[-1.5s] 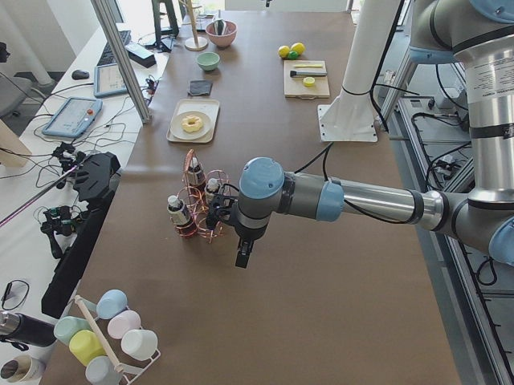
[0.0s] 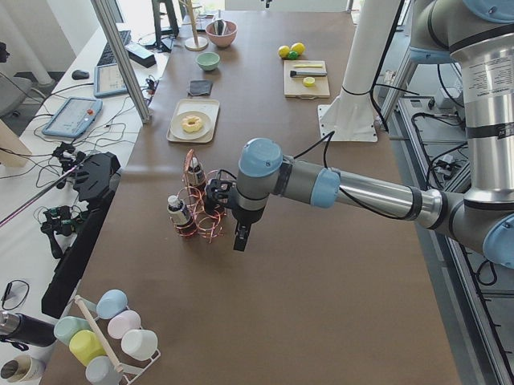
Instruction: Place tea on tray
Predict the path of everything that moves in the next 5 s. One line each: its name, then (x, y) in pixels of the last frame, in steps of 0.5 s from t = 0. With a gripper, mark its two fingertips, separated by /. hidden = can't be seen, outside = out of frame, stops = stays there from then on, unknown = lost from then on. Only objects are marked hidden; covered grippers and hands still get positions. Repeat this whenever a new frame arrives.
tea bottle with white cap: (214, 201) (214, 201) (214, 201) (214, 201) (214, 201) (214, 201) (214, 199) (212, 195) (210, 183) (216, 165) (230, 143)
robot's left gripper: (239, 251)/(245, 225) (222, 205)/(228, 183) (213, 198)/(222, 177) (210, 191)/(218, 171) (209, 192)/(217, 174) (209, 193)/(214, 181) (210, 189)/(212, 182) (207, 182)/(210, 175) (200, 174)/(203, 167) (208, 154)/(210, 146) (227, 128)/(227, 120)

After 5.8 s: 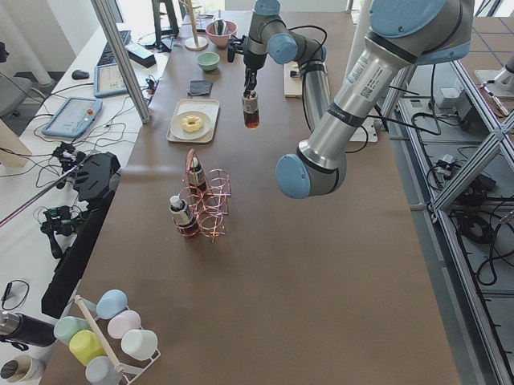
tea bottle with white cap: (251, 110) (257, 109) (262, 107) (263, 107) (261, 107) (261, 107) (261, 107) hidden hidden hidden hidden
robot's left gripper: (247, 96)/(247, 90) (254, 93)/(254, 88) (261, 94)/(260, 90) (261, 94)/(260, 89) (265, 94)/(262, 81) (262, 97)/(260, 84) (250, 119)/(251, 105) (244, 150)/(247, 134) (246, 162)/(250, 145) (248, 166)/(252, 148) (249, 167)/(253, 148)
robot's right gripper: (270, 21)/(266, 16) (270, 21)/(266, 16) (270, 21)/(266, 16) (270, 21)/(266, 16) (267, 22)/(263, 17) (259, 36)/(256, 31) (266, 64)/(265, 60) (275, 84)/(275, 77) (273, 92)/(272, 84) (266, 97)/(266, 88) (264, 96)/(264, 92)

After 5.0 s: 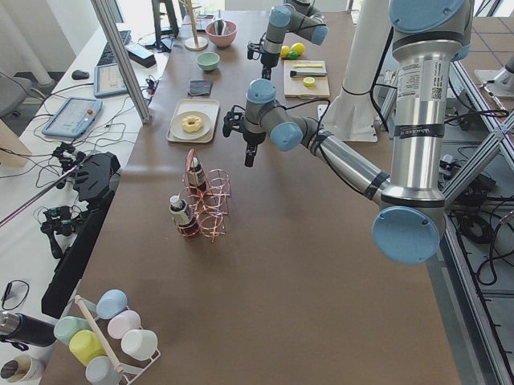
tea bottle with white cap: hidden hidden (221, 87) (212, 88) (200, 90) stops
robot's left gripper: (249, 167)/(253, 148) (249, 168)/(253, 149) (254, 175)/(257, 155) (265, 200)/(267, 177) (267, 203)/(269, 179) (267, 203)/(269, 179) (266, 203)/(268, 180) (265, 209)/(267, 185) (255, 245)/(261, 220) (241, 266)/(247, 237) (242, 273)/(248, 242)
robot's right gripper: (264, 96)/(264, 92) (259, 92)/(259, 89) (236, 81)/(237, 77) (207, 77)/(208, 73) (199, 81)/(200, 77) (198, 82)/(199, 78) (198, 83)/(199, 78) (196, 68)/(198, 60) (209, 39)/(208, 31) (230, 23)/(227, 16) (252, 15)/(248, 10)

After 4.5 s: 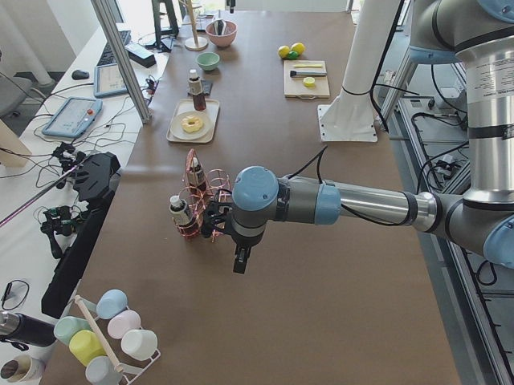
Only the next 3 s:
robot's left gripper: (240, 266)/(247, 237) (242, 274)/(248, 243) (245, 277)/(250, 246) (246, 278)/(251, 246) (244, 279)/(249, 247) (247, 281)/(252, 249) (255, 288)/(259, 256)
robot's right gripper: (233, 21)/(229, 15) (253, 15)/(249, 9) (257, 11)/(253, 5) stops

